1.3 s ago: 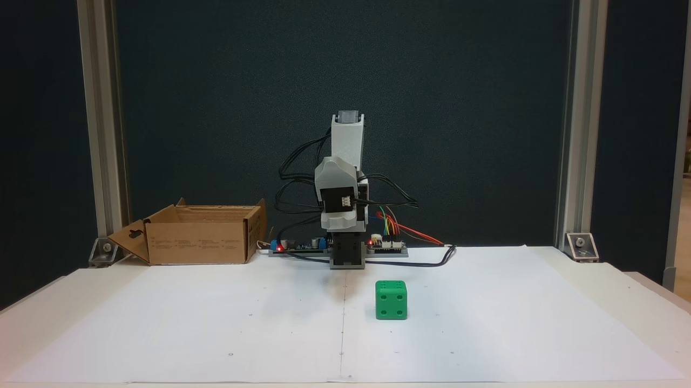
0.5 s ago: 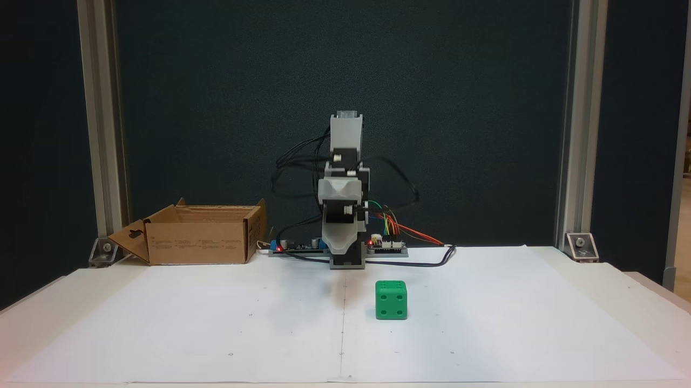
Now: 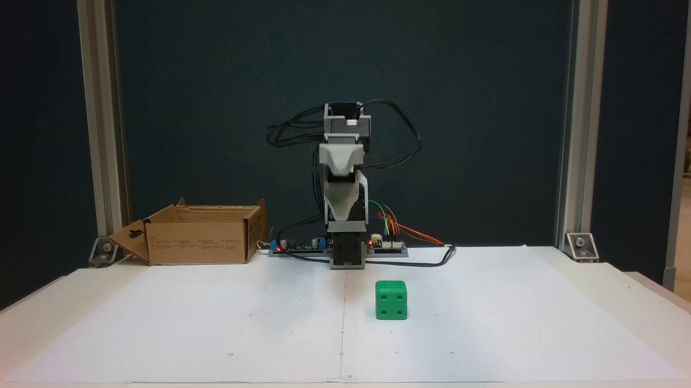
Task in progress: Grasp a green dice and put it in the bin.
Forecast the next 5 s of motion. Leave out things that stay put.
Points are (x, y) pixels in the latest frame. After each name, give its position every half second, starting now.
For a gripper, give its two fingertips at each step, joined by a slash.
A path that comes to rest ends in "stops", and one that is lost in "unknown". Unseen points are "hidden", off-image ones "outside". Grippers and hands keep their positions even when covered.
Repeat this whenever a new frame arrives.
gripper: (342, 176)/(344, 209) (350, 209)/(349, 217) (343, 201)/(349, 203) (380, 227)/(381, 223) (386, 230)/(387, 227) (386, 245)/(387, 240) (384, 255)/(385, 247) (393, 275)/(392, 265) (391, 285)/(392, 273) (392, 300)/(394, 286) (393, 309)/(394, 293)

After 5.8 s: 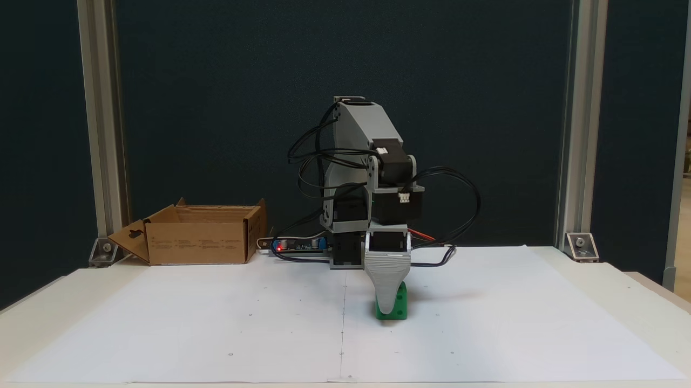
green dice: (391, 300) (391, 300) (391, 300) (390, 300) (390, 297) (367, 218) (319, 171) (272, 174) (233, 189) (209, 198) hidden
gripper: (388, 321)/(391, 304) (388, 325)/(391, 308) (387, 326)/(390, 309) (386, 323)/(389, 313) (385, 321)/(388, 312) (360, 251)/(368, 243) (313, 184)/(329, 186) (216, 177)/(238, 180) (207, 178)/(225, 181) (194, 218)/(211, 220) (181, 215)/(211, 219)

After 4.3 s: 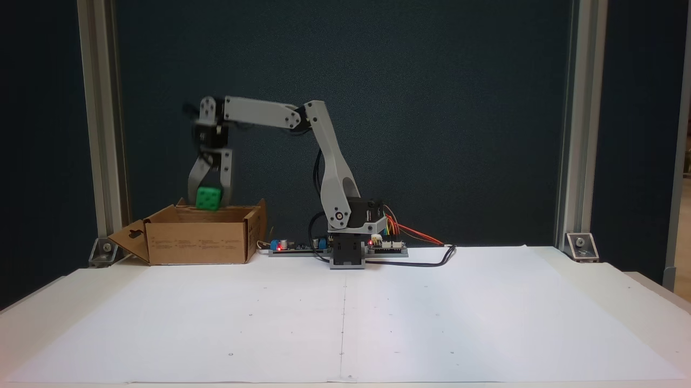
gripper: (195, 203)/(212, 206) (186, 218)/(211, 221) (154, 167)/(187, 181) (210, 106)/(241, 141) (341, 173)/(344, 200) (335, 165)/(338, 206) (335, 158)/(338, 204) (336, 163)/(339, 209) (337, 177)/(340, 222) (338, 188)/(340, 232) (338, 191)/(340, 234)

